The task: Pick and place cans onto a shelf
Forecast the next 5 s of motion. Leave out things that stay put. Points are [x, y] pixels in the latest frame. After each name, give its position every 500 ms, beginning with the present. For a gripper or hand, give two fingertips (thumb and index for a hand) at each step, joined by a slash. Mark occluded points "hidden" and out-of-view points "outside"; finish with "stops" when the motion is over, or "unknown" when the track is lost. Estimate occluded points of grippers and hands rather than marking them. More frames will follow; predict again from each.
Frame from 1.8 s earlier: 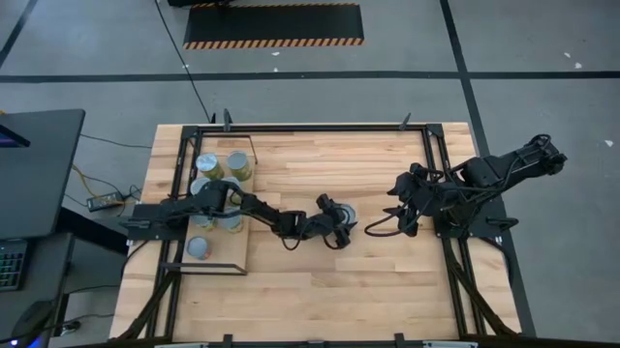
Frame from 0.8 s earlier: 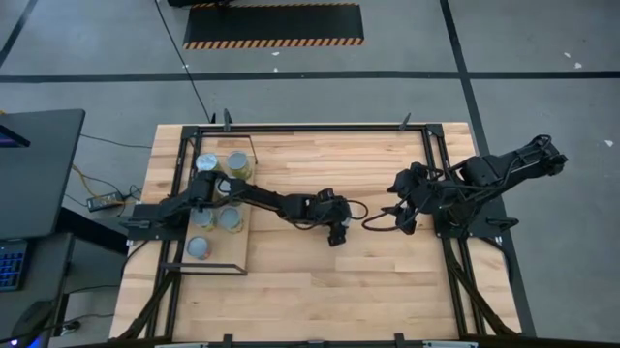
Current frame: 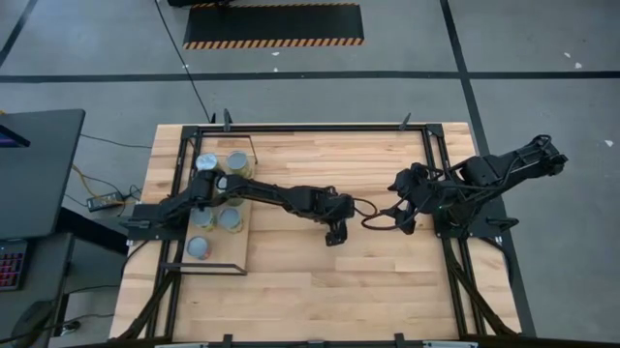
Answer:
short can with silver lid: hidden hidden [295, 205] [284, 227] hidden hidden hidden hidden hidden hidden [224, 252]
robot's left gripper: [340, 208]/[344, 231] [339, 209]/[341, 227] [305, 195]/[316, 210] [278, 223]/[297, 231] [220, 241]/[241, 242] [216, 243]/[236, 245] [218, 243]/[237, 245] [213, 246]/[236, 247] [211, 244]/[235, 246] [231, 227]/[252, 235] [304, 199]/[308, 205]
robot's right gripper: [381, 212]/[389, 190] [381, 212]/[388, 191] [382, 214]/[389, 193] [385, 223]/[390, 203] [386, 227]/[391, 206] [385, 225]/[391, 206] [384, 225]/[392, 207] [384, 225]/[392, 207] [384, 225]/[392, 207] [375, 227]/[378, 207] [365, 225]/[359, 201]

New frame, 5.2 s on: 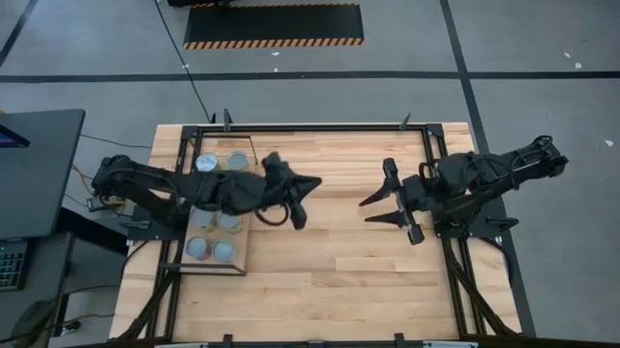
robot's left gripper: [320, 180]/[321, 182] [324, 165]/[326, 167] [310, 160]/[311, 163] [291, 166]/[292, 169] [247, 181]/[247, 183] [238, 199]/[238, 202] [244, 208]/[243, 210] stops
robot's right gripper: [365, 221]/[360, 206] [377, 193]/[376, 190] [360, 156]/[360, 153] [382, 170]/[382, 167] [398, 182]/[398, 179] [393, 194]/[392, 191] stops

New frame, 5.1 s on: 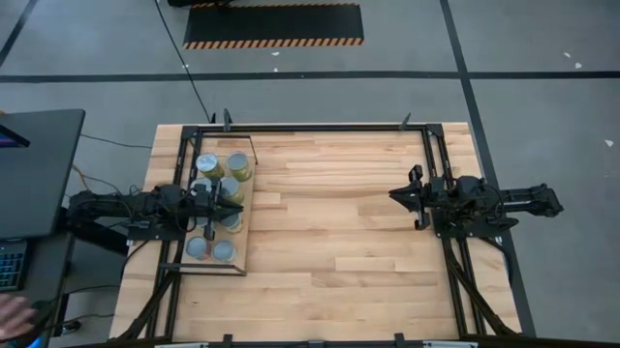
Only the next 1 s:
human hand: [9, 296]/[25, 300] [7, 310]/[26, 307] [5, 325]/[28, 315]

